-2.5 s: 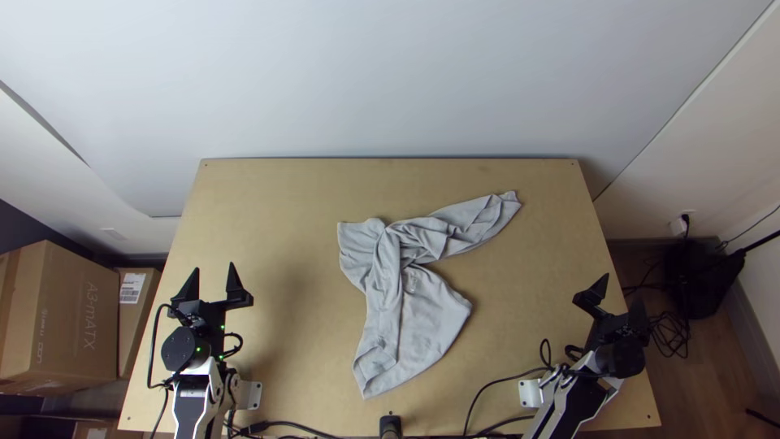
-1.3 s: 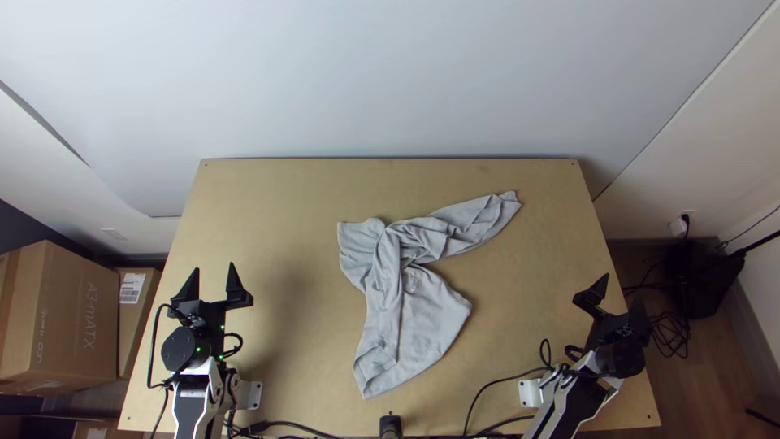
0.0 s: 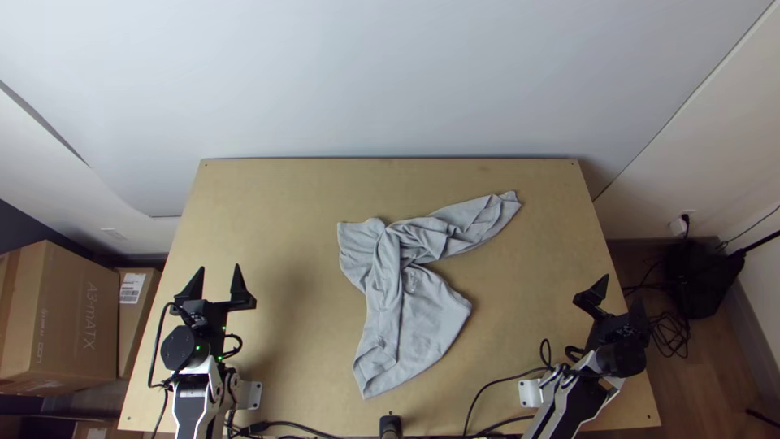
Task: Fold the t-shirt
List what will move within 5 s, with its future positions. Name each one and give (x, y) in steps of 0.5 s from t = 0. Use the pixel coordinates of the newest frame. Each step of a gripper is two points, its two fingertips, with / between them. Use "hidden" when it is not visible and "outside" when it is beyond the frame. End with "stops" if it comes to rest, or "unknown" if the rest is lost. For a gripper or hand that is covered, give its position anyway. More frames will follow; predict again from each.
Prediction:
robot's left gripper: (206, 266)/(245, 265) (196, 247)/(237, 247) (210, 228)/(251, 231) (217, 231)/(257, 232) (218, 234)/(256, 229) (220, 239)/(257, 234) (226, 241)/(263, 238) (231, 243)/(267, 242) (261, 240)/(296, 247) (341, 225)/(371, 242) (394, 223)/(417, 247)
robot's right gripper: (606, 273)/(640, 295) (623, 237)/(663, 258) (581, 237)/(617, 255) (503, 282)/(528, 304) (462, 327)/(495, 343) (439, 344)/(475, 353) (424, 348)/(459, 354) (416, 351)/(450, 353) (430, 322)/(461, 328) (460, 311)/(491, 323) (456, 335)/(488, 340)

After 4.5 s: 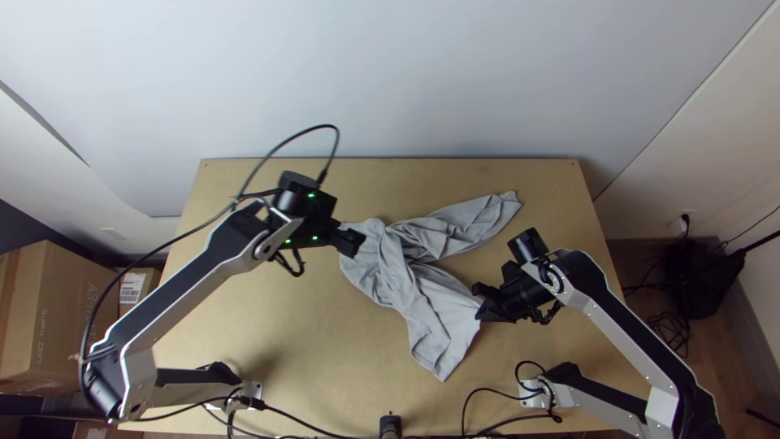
light grey t-shirt: (425, 272) (425, 272) (425, 272) (425, 272) (425, 272) (422, 254) (402, 201) (403, 145) (408, 178) (419, 284) (391, 301)
robot's left gripper: (341, 225)/(371, 242) (394, 223)/(417, 247) (422, 219)/(444, 243) (432, 225)/(453, 249) (435, 222)/(456, 245) (397, 178)/(427, 193) (265, 119)/(302, 117) (199, 89)/(242, 80) (76, 118)/(121, 103) (104, 251)/(148, 253) (237, 248)/(271, 247)
robot's right gripper: (460, 311)/(491, 323) (456, 335)/(488, 340) (455, 347)/(487, 347) (456, 346)/(487, 347) (456, 344)/(487, 345) (469, 292)/(498, 301) (483, 177)/(510, 188) (534, 78)/(574, 79) (684, 78)/(751, 58) (639, 201)/(688, 174) (505, 221)/(534, 226)

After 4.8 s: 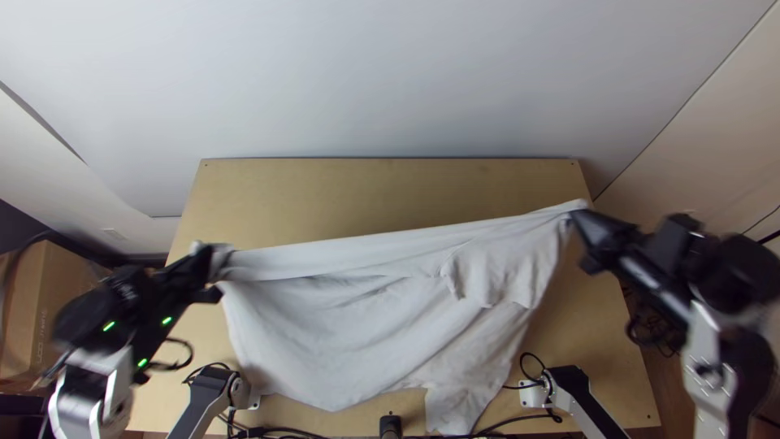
light grey t-shirt: (390, 307) (393, 292) (395, 277) (396, 269) stops
robot's left gripper: (192, 247)/(231, 247) (263, 233)/(293, 230) (281, 209)/(308, 204) (293, 177)/(319, 170) (273, 167)/(298, 152) (241, 202)/(271, 190) (226, 242)/(258, 232) (227, 243)/(258, 233) (228, 242)/(260, 233) (229, 249)/(262, 242) (234, 303)/(266, 312)
robot's right gripper: (552, 203)/(588, 199) (498, 206)/(523, 215) (487, 182)/(508, 195) (499, 144)/(520, 159) (534, 198)/(559, 221) (510, 302)/(539, 319) (490, 323)/(520, 335) (486, 315)/(515, 327) (485, 310)/(513, 323) (482, 308)/(509, 321) (492, 304)/(519, 317)

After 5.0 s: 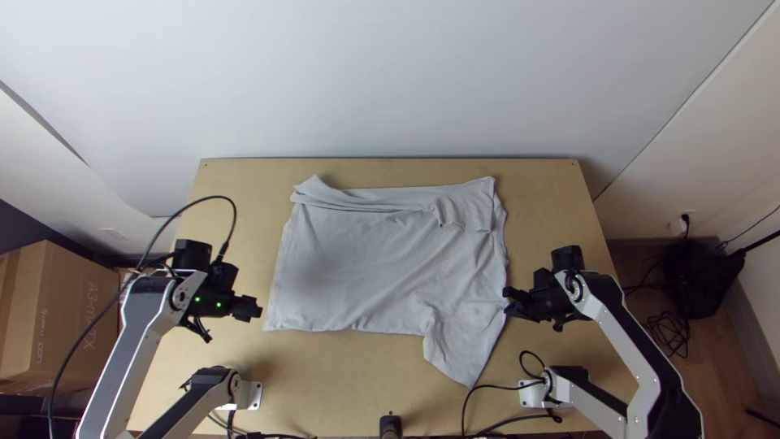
light grey t-shirt: (395, 267) (395, 267) (395, 267) (395, 267) (395, 267) (400, 264) (396, 222) (405, 235) (418, 263) (430, 291) (392, 334)
robot's left gripper: (234, 303)/(266, 312) (246, 307)/(275, 321) (249, 313)/(276, 328) (255, 317)/(281, 332) (261, 317)/(285, 333) (257, 293)/(284, 300) (236, 227)/(268, 223) (178, 152)/(219, 143) (91, 92)/(143, 76) outside (155, 240)/(201, 238)
robot's right gripper: (492, 304)/(519, 317) (494, 298)/(521, 313) (490, 300)/(517, 314) (488, 301)/(516, 315) (488, 301)/(515, 315) (499, 297)/(525, 312) (519, 238)/(551, 247) (531, 138)/(566, 145) (571, 59)/(618, 66) outside (551, 208)/(590, 203)

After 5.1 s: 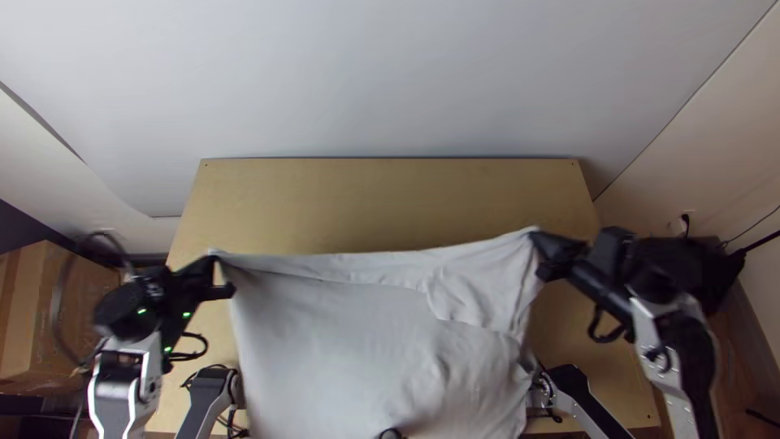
light grey t-shirt: (381, 344) (385, 331) (386, 306) (385, 275) (385, 268) (385, 270) (386, 275) (386, 281) stops
robot's left gripper: (194, 254)/(234, 252) (248, 234)/(253, 234) (261, 212)/(261, 212) (261, 176)/(265, 175) (260, 179)/(288, 174) (259, 191)/(287, 186) (269, 213)/(273, 213) (272, 226)/(272, 226) (252, 238)/(279, 231) (232, 236)/(262, 228) (218, 240)/(251, 233)
robot's right gripper: (517, 228)/(550, 224) (480, 220)/(509, 222) (472, 182)/(499, 189) (472, 161)/(498, 170) (476, 164)/(501, 176) (485, 179)/(512, 193) (483, 200)/(511, 212) (483, 228)/(511, 239) (504, 235)/(533, 248) (502, 306)/(531, 326) (488, 337)/(520, 351)

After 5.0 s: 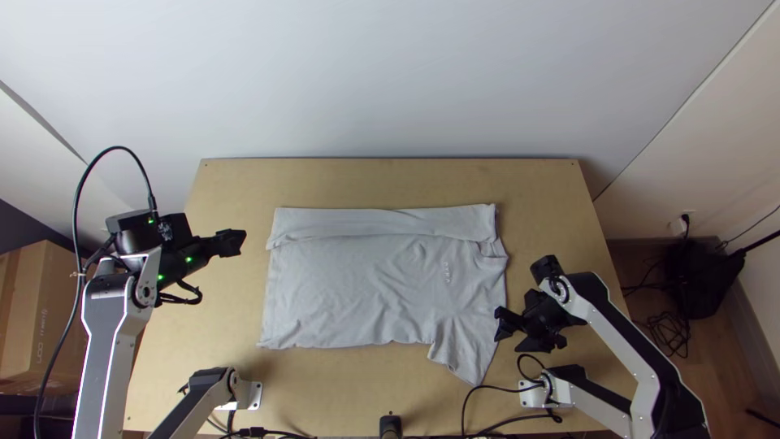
light grey t-shirt: (386, 283) (386, 283) (386, 283) (386, 282) (387, 282) (389, 279) (391, 271) (390, 261) (389, 251) (387, 242) (387, 241)
robot's left gripper: (218, 240)/(251, 233) (214, 249)/(248, 243) (213, 255)/(247, 252) (230, 330)/(260, 346) (249, 333)/(271, 355) (258, 331)/(278, 354) (248, 318)/(272, 339) (251, 281)/(278, 298) (268, 254)/(268, 254) (271, 217)/(271, 217) (264, 204)/(290, 212)
robot's right gripper: (488, 337)/(520, 351) (476, 340)/(507, 351) (470, 345)/(503, 352) (477, 338)/(509, 346) (479, 333)/(511, 343) (481, 327)/(513, 339) (510, 310)/(540, 328) (500, 282)/(530, 294) (490, 245)/(519, 254) (484, 217)/(512, 226) (481, 188)/(509, 198)

